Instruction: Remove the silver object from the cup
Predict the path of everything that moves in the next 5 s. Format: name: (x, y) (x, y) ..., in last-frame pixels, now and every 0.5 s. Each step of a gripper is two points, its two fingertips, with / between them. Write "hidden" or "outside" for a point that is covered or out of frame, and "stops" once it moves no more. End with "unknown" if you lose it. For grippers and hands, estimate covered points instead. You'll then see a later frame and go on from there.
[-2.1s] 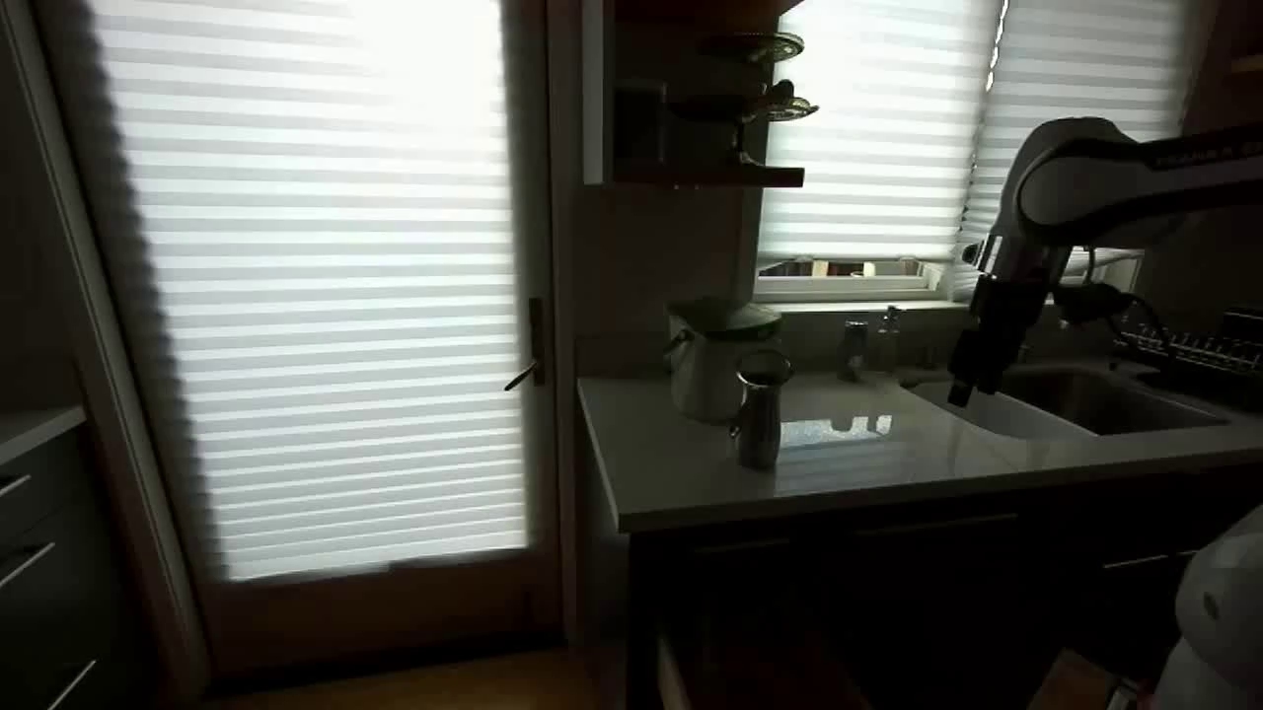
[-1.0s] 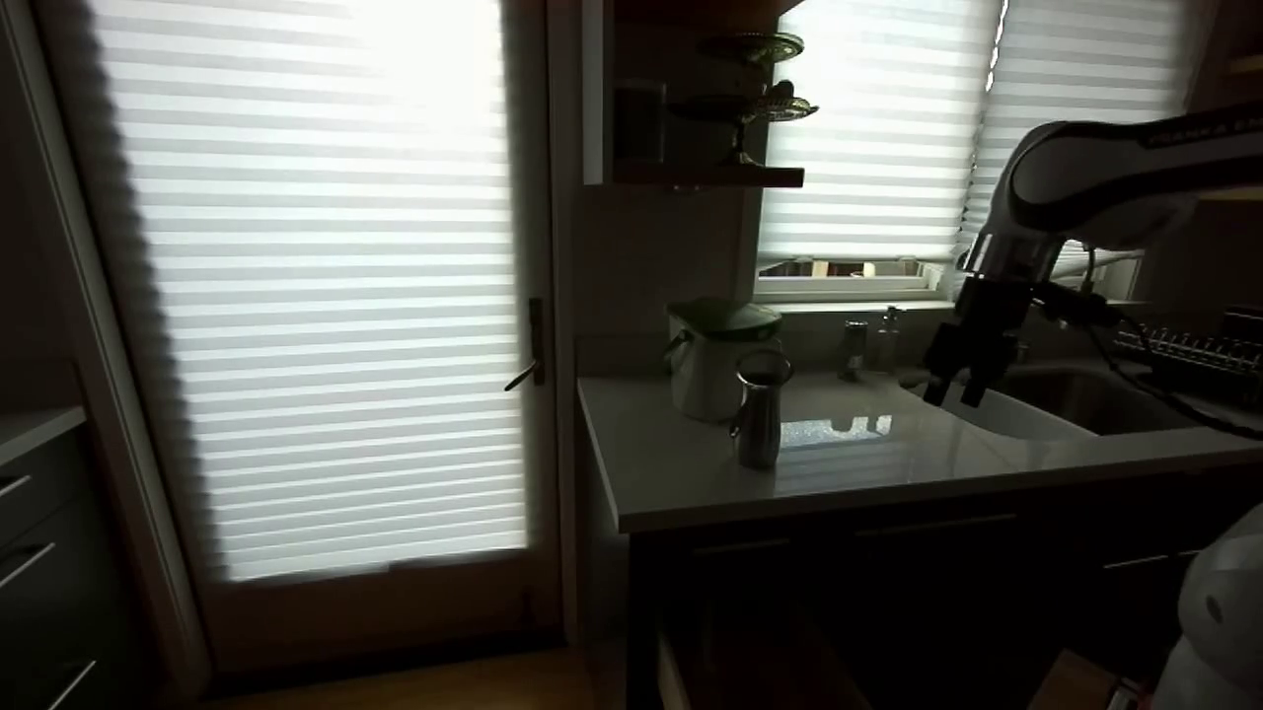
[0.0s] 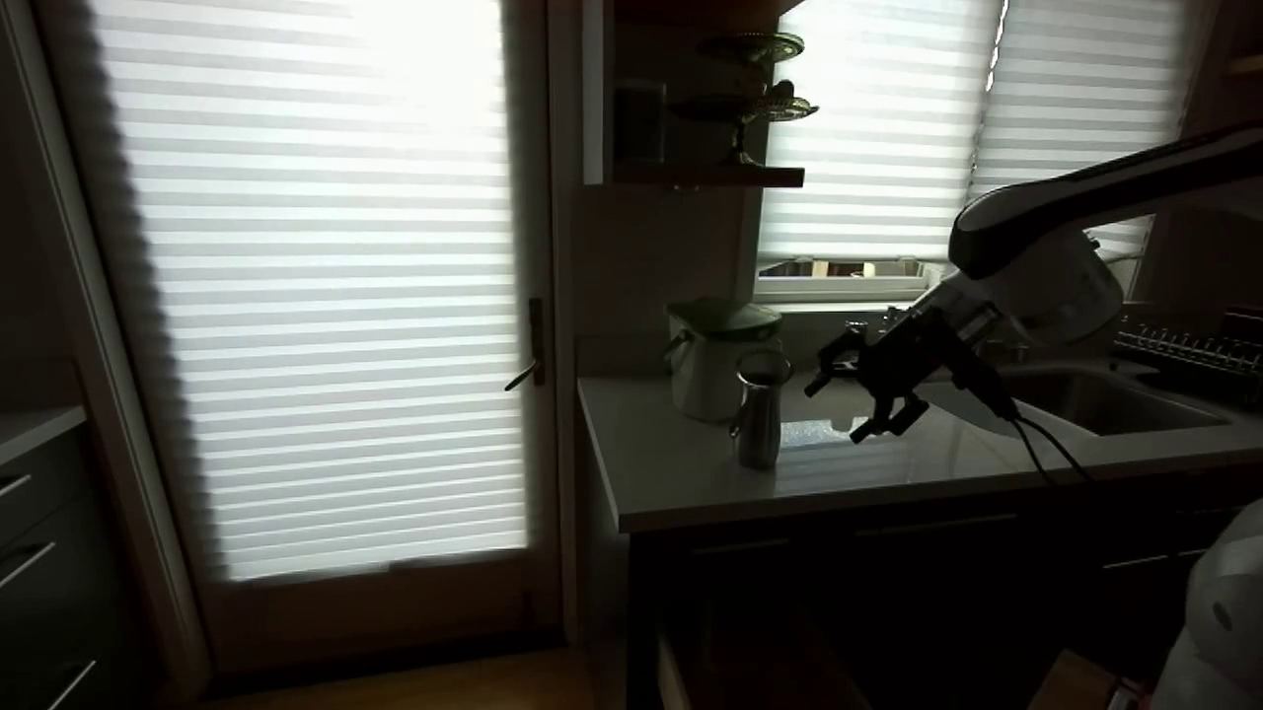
gripper: (853, 442)/(809, 401) (830, 432)/(793, 388) (827, 427)/(791, 382) (805, 420)/(777, 371) (789, 428)/(769, 378) (778, 427)/(764, 377) (756, 429)/(746, 381) (764, 419)/(757, 372) (759, 417)/(755, 370) stops

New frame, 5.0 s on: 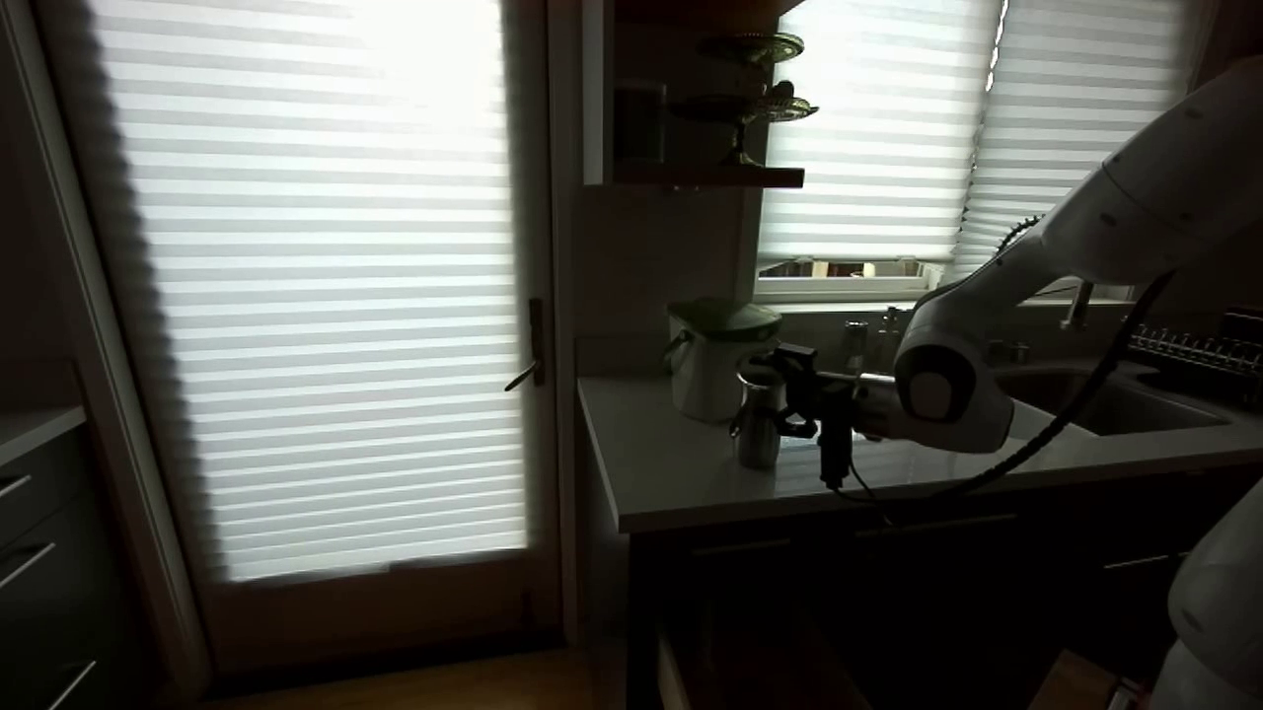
gripper: (752, 410)/(749, 364) (751, 405)/(751, 364) (746, 406)/(747, 365) (735, 405)/(737, 369) (727, 400)/(729, 368) (718, 397)/(719, 366) (711, 407)/(710, 381) (711, 413)/(708, 385) (713, 412)/(708, 381) (713, 398)/(710, 374) (711, 392)/(710, 381)

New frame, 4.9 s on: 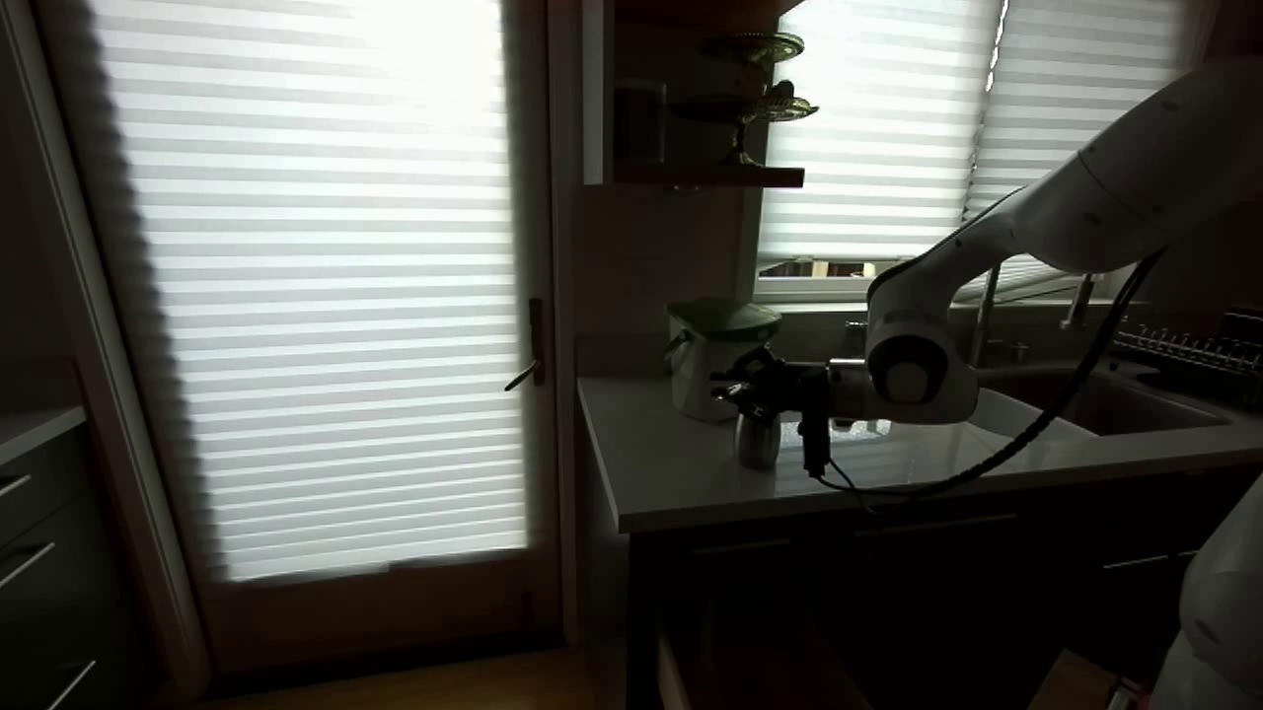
silver conical mesh strainer: (762, 377) (760, 375) (762, 363) (779, 348) (818, 346) (838, 354) (844, 379) (839, 401) (826, 419) (821, 424) (819, 426)
gripper: (711, 394)/(710, 379) (711, 390)/(711, 388) (714, 376)/(714, 374) (732, 362)/(732, 360) (778, 353)/(778, 352) (801, 364)/(801, 363) (813, 391)/(813, 390) (805, 420)/(804, 419) (795, 439)/(794, 437) (795, 447)/(791, 441) (796, 451)/(788, 437)

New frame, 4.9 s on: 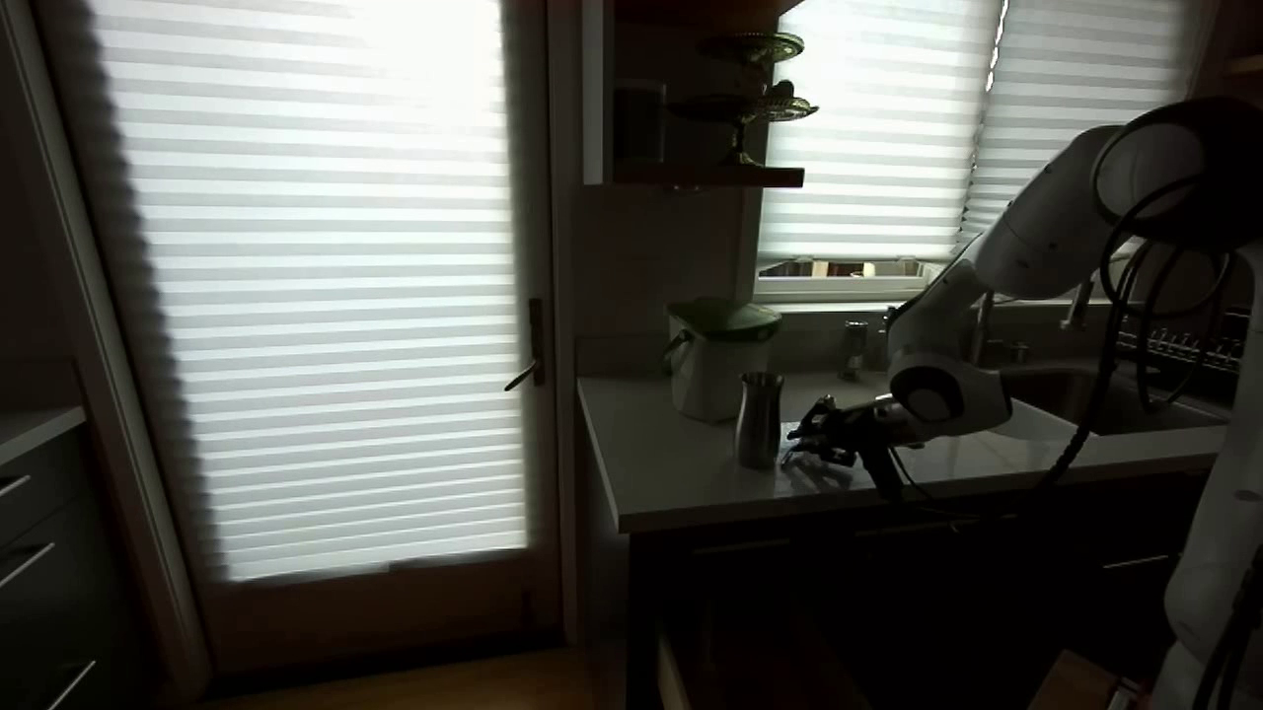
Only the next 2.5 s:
gripper: (795, 449)/(789, 438) (802, 454)/(788, 433) (826, 438)/(797, 405) (842, 446)/(802, 420) (891, 442)/(844, 423) (912, 357)/(861, 337)

